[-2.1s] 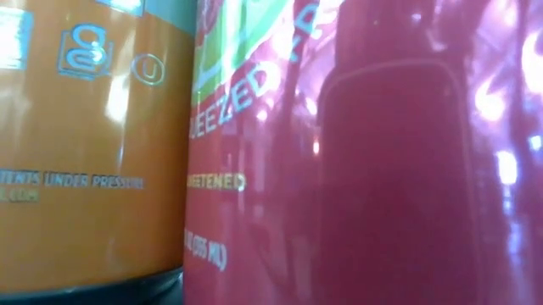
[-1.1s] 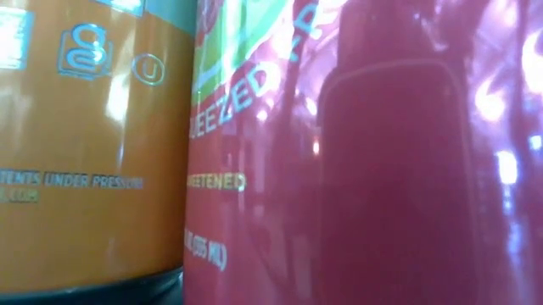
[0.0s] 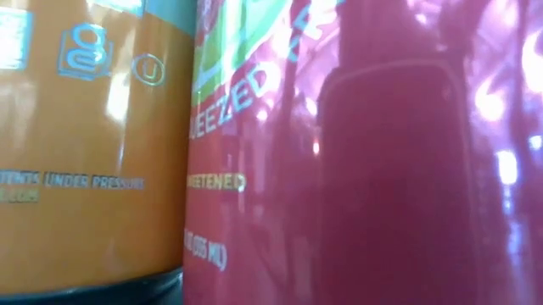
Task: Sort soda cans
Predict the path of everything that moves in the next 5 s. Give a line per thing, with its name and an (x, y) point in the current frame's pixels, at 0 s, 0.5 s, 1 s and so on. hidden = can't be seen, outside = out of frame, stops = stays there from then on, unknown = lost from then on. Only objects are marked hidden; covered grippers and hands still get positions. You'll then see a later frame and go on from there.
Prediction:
pink soda can: (367, 152) (367, 152) (367, 152) (367, 152) (367, 152) (367, 152) (366, 152) (372, 152) (402, 151) stops

